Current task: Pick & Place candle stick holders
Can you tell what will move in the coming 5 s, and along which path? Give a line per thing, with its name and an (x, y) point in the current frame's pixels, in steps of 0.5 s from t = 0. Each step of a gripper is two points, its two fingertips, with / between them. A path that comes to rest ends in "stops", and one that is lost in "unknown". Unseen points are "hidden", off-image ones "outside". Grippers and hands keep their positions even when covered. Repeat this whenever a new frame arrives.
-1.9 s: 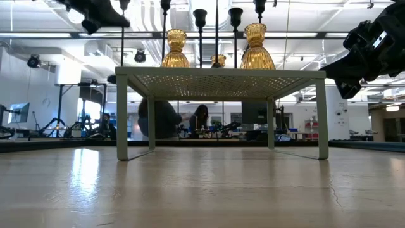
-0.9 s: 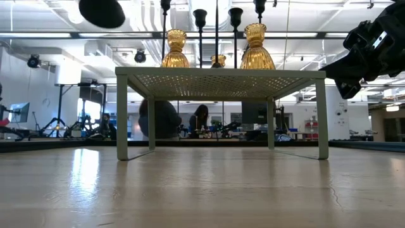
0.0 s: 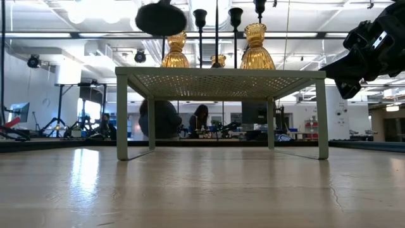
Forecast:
tall black candlestick holder: (161, 14) (193, 23) (202, 30) (209, 33) (215, 34) (222, 34) (232, 35) (225, 34) stops
short black candlestick holder: (201, 44) (201, 44) (201, 44) (200, 45) (199, 45) (199, 46) (198, 47) (196, 47) (195, 47) stops

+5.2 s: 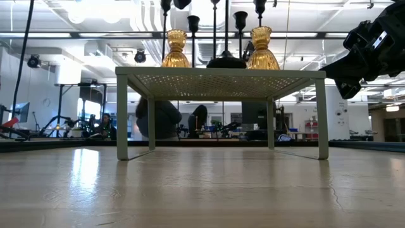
robot's left gripper: outside outside outside outside outside outside outside outside outside (94, 13)/(94, 13) (99, 42)/(99, 42)

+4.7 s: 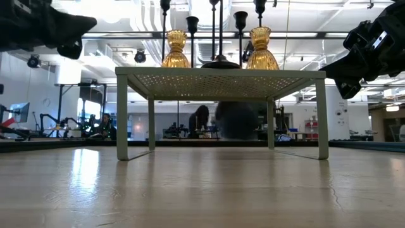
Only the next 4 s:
robot's left gripper: (93, 21)/(93, 21) (100, 48)/(100, 48) (100, 58)/(99, 57) stops
robot's right gripper: (319, 73)/(319, 73) (319, 73)/(319, 73) (319, 73)/(319, 73) (320, 69)/(320, 69) (326, 48)/(326, 49) (325, 52)/(325, 52) stops

